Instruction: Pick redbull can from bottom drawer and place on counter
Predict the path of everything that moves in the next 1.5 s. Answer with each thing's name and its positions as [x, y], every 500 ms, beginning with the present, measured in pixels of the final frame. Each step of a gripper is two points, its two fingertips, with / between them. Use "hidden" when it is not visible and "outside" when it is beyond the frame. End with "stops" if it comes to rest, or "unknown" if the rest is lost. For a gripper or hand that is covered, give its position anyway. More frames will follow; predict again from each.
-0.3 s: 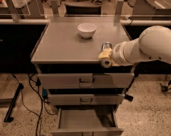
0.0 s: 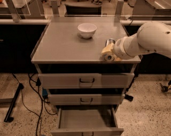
redbull can: [110, 50] [113, 46] [115, 43] [115, 43]
robot gripper: [102, 53]/[106, 59] [105, 48]/[110, 53] [107, 45]/[112, 50] [108, 44]/[113, 50]

